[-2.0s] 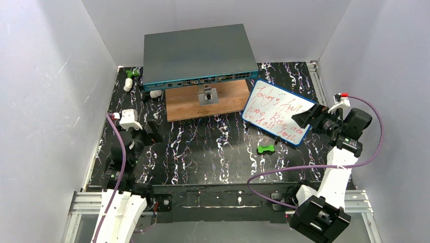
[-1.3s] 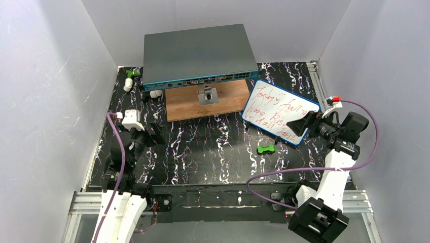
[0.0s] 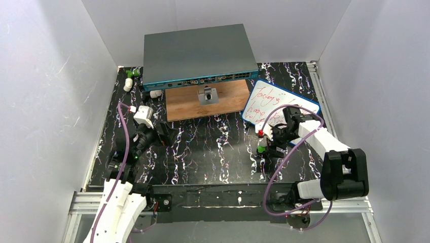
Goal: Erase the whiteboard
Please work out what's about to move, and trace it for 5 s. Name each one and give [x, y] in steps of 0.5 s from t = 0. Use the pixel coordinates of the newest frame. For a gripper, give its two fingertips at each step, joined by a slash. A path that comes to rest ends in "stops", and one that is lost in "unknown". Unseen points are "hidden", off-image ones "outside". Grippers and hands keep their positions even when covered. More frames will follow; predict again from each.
green bone-shaped eraser: [266, 149] [264, 150] hidden hidden [228, 157] [226, 158] [226, 158] [226, 158] [222, 140] [210, 145] [201, 139]
robot's left gripper: [161, 126]/[178, 130] [162, 126]/[179, 130] [163, 126]/[179, 131] [165, 126]/[181, 132] [211, 150]/[224, 162] [223, 146]/[236, 159] [227, 153]/[233, 159] [229, 157]/[230, 157] [218, 139]/[219, 140] [209, 150]/[209, 151] [199, 141]/[200, 142]
robot's right gripper: [268, 157]/[267, 141] [265, 155]/[264, 147] [242, 159]/[240, 156] [233, 166]/[228, 153] [258, 149]/[261, 131] [269, 144]/[277, 131] [270, 144]/[278, 131] [270, 144]/[278, 131] [278, 136]/[288, 128] [281, 131]/[294, 125] [301, 121]/[316, 122]

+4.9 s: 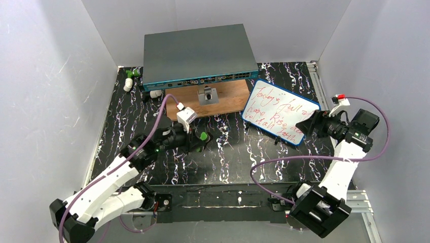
blue-framed whiteboard: [279, 112] [279, 112] [279, 112] [279, 112] [278, 112] [278, 112] [278, 112] [278, 110] [285, 100] [274, 116] [249, 134]
green bone-shaped eraser: [203, 139] [194, 141] [194, 141] [193, 141] [193, 141] [193, 141] [193, 141] [193, 141] [193, 141] [195, 141] [199, 139]
robot's left gripper: [204, 142]/[205, 143] [195, 145]/[195, 146] [194, 144]/[194, 145] [193, 143]/[194, 144] [193, 144]/[194, 144] [193, 144]/[194, 145] [193, 144]/[194, 145] [193, 144]/[194, 144] [194, 144]/[194, 145] [194, 144]/[195, 145] [199, 144]/[199, 145]
robot's right gripper: [297, 123]/[311, 123] [304, 122]/[318, 125] [302, 123]/[312, 123] [295, 125]/[302, 124] [297, 121]/[305, 120] [303, 112]/[310, 110] [298, 124]/[303, 122] [296, 127]/[298, 126] [299, 122]/[299, 122] [299, 122]/[299, 122] [277, 143]/[277, 143]

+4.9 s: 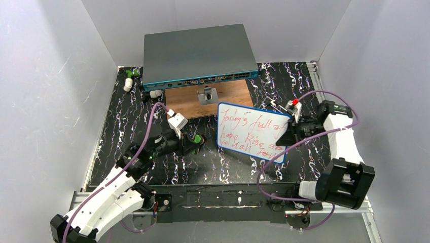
blue-framed whiteboard: [253, 132] [238, 139] [236, 140] [236, 140] stops
green bone-shaped eraser: [198, 140] [201, 135] [203, 126] [204, 125] [205, 124] [207, 125] [208, 126] hidden hidden hidden [196, 128]
robot's left gripper: [199, 144]/[200, 145] [203, 137]/[204, 138] [205, 128]/[206, 128] [204, 128]/[205, 128] [206, 125]/[207, 125] [203, 124]/[204, 125] [210, 129]/[211, 130] [205, 121]/[206, 121] [203, 131]/[204, 132] [201, 124]/[202, 124] [200, 132]/[201, 132]
robot's right gripper: [277, 143]/[277, 143] [262, 146]/[262, 146] stops

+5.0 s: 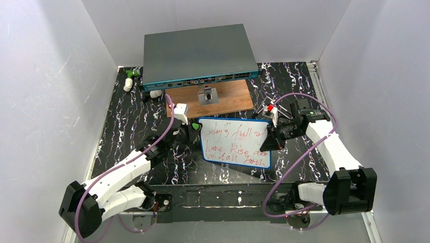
green bone-shaped eraser: [196, 128] [201, 124] [204, 122] hidden hidden hidden hidden hidden hidden hidden hidden
robot's left gripper: [197, 131]/[198, 131] [207, 132]/[208, 133] [204, 122]/[205, 122] [206, 128]/[207, 129] [202, 136]/[203, 136] [206, 128]/[207, 128] [203, 138]/[204, 139] [203, 130]/[204, 130] [203, 131]/[204, 132] [203, 133]/[204, 134] [204, 130]/[205, 131]

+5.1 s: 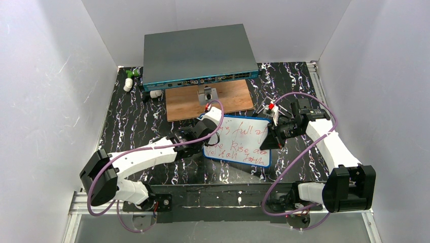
robot's left gripper: [204, 130]/[205, 131] [205, 137]/[206, 138] [198, 138]/[199, 139] [200, 140]/[201, 140] [199, 144]/[200, 145] [200, 131]/[201, 132] [206, 138]/[207, 139] [208, 135]/[209, 136] [214, 139]/[215, 140] [213, 137]/[214, 138] [207, 127]/[208, 128]

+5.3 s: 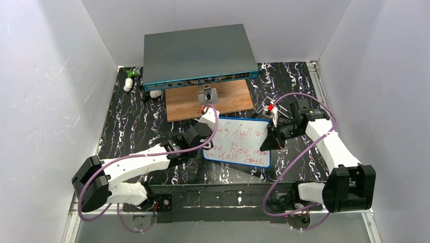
robot's left gripper: [206, 127]/[207, 128] [207, 136]/[207, 137] [207, 129]/[208, 129] [203, 138]/[204, 139] [211, 132]/[212, 132] [207, 138]/[208, 138] [215, 130]/[216, 130] [210, 133]/[211, 134] [214, 125]/[215, 125] [207, 139]/[208, 139] [215, 129]/[216, 130]

